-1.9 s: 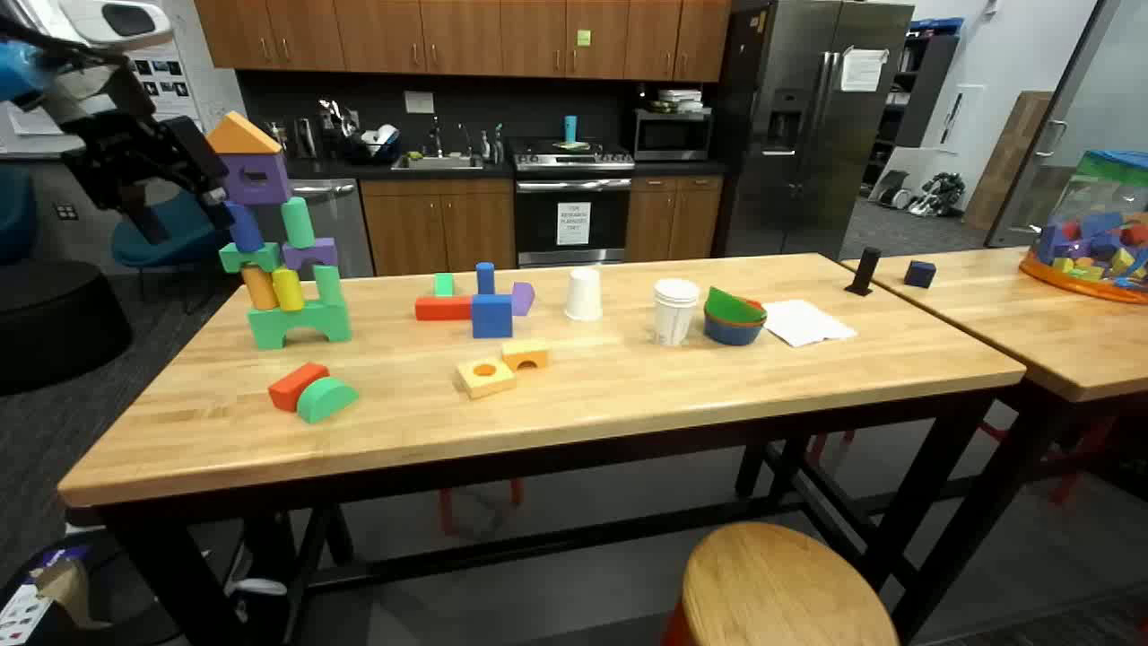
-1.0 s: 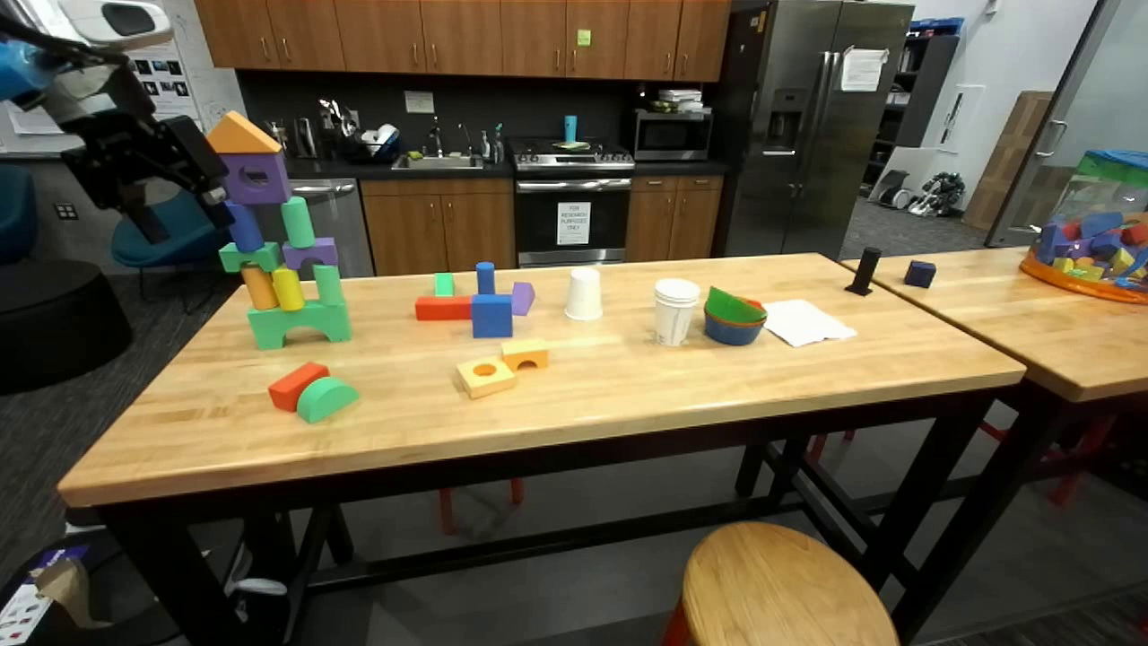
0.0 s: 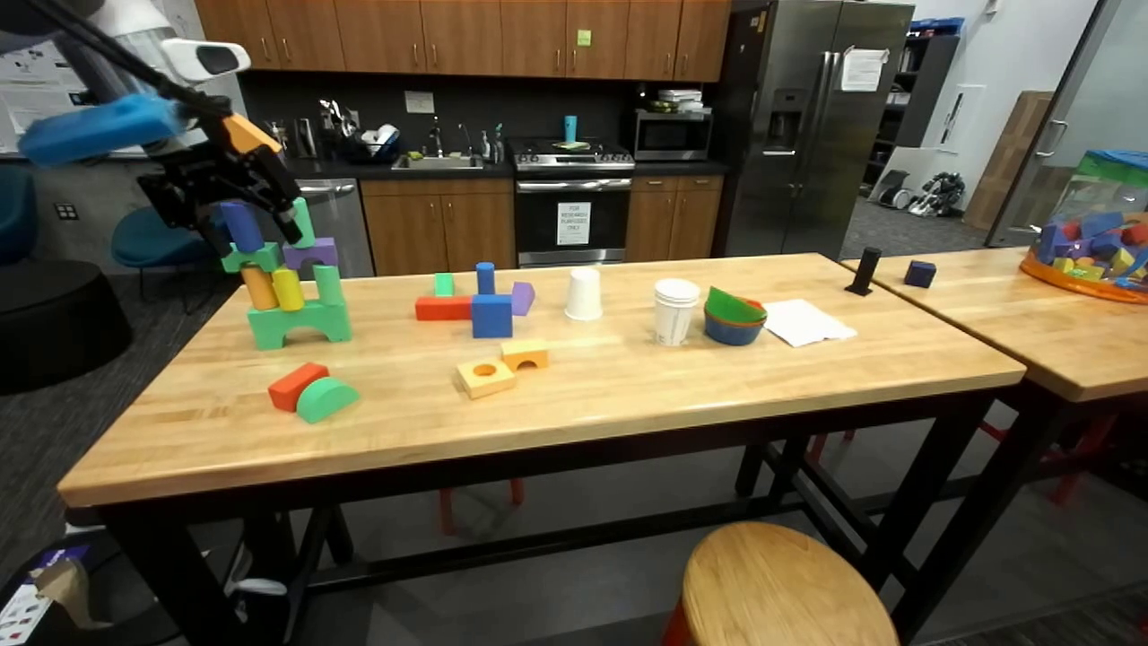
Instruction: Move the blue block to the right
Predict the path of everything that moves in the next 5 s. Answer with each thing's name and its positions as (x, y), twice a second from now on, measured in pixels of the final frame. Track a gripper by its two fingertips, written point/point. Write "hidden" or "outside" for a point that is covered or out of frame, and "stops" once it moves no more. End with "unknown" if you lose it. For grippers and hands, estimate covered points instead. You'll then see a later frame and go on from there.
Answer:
gripper: (295, 243)/(230, 257) (374, 243)/(303, 265) (373, 234)/(304, 258) (355, 222)/(293, 249) (334, 206)/(287, 240) (327, 209)/(285, 245) (313, 244)/(277, 280) (334, 281)/(303, 315) (360, 263)/(334, 297) (372, 263)/(350, 295) (402, 270)/(378, 303)

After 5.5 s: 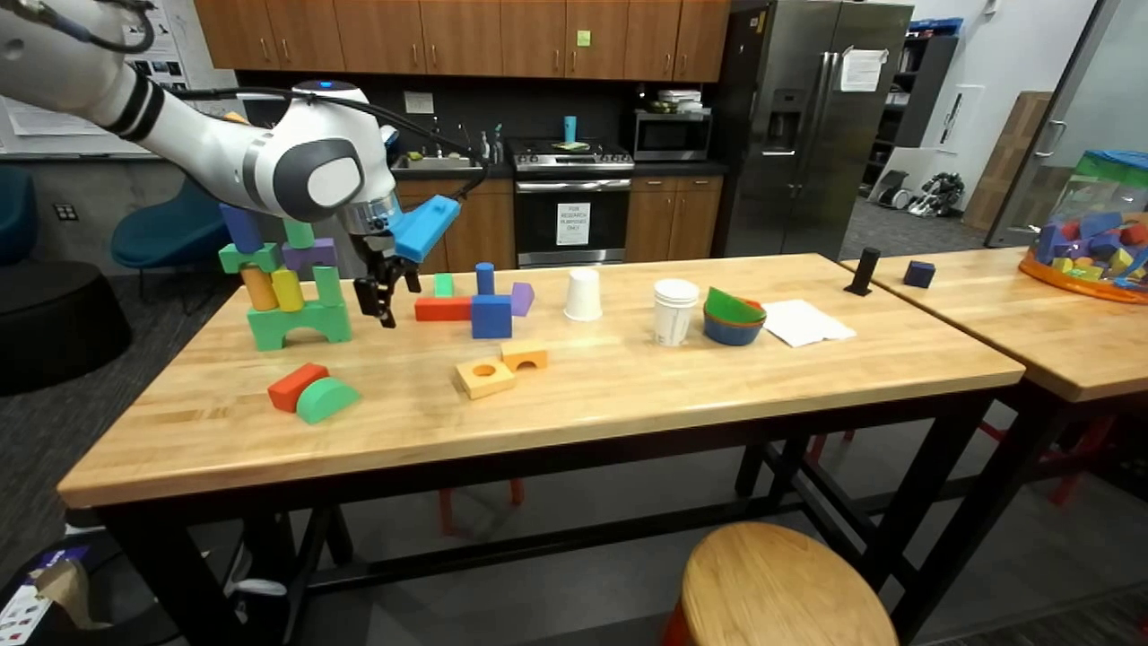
gripper: (415, 295)/(391, 327) (404, 273)/(382, 305) (403, 273)/(381, 304) (428, 276)/(407, 308) (435, 285)/(415, 316) (427, 298)/(407, 328) (443, 301)/(425, 332) (469, 300)/(457, 324) (478, 304)/(475, 309) (488, 305)/(488, 305) (491, 307)/(491, 308)

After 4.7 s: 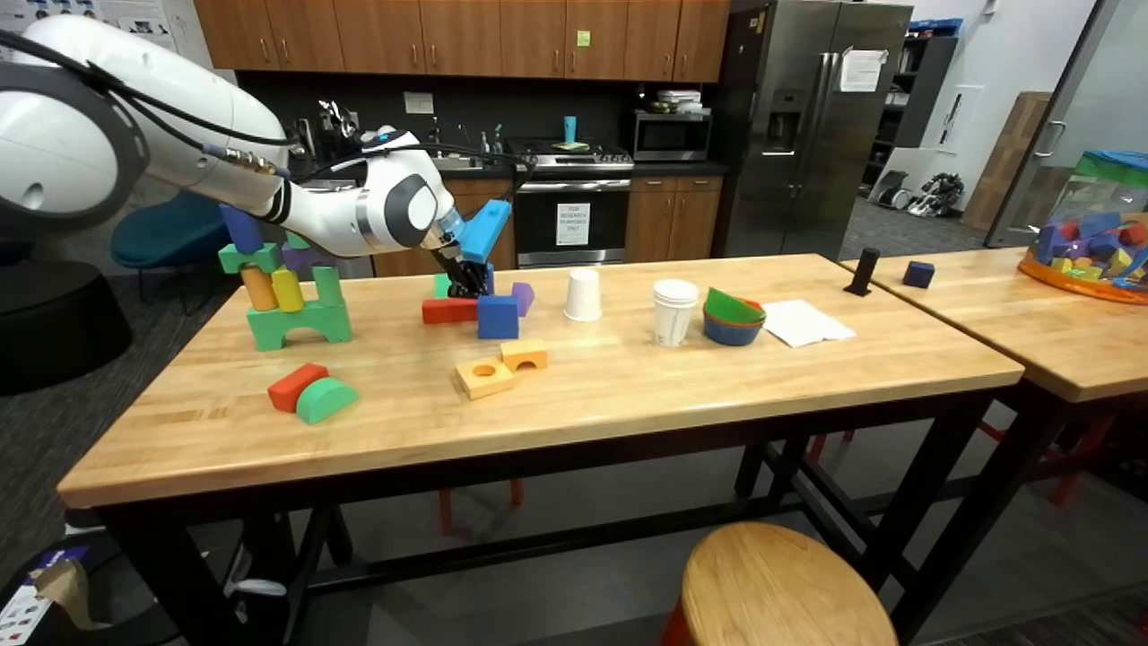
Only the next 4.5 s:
blue rectangular block: (497, 318) (503, 321) (518, 323) (520, 323) (520, 323) (520, 323) (521, 323) (526, 324) stops
gripper: (488, 304)/(488, 304) (493, 318)/(493, 318) (507, 338)/(506, 339) (486, 309)/(486, 309) (465, 301)/(465, 301) (479, 309)/(479, 309) (494, 315)/(494, 316) (520, 313)/(519, 313) (528, 314)/(528, 315) (526, 298)/(523, 301)

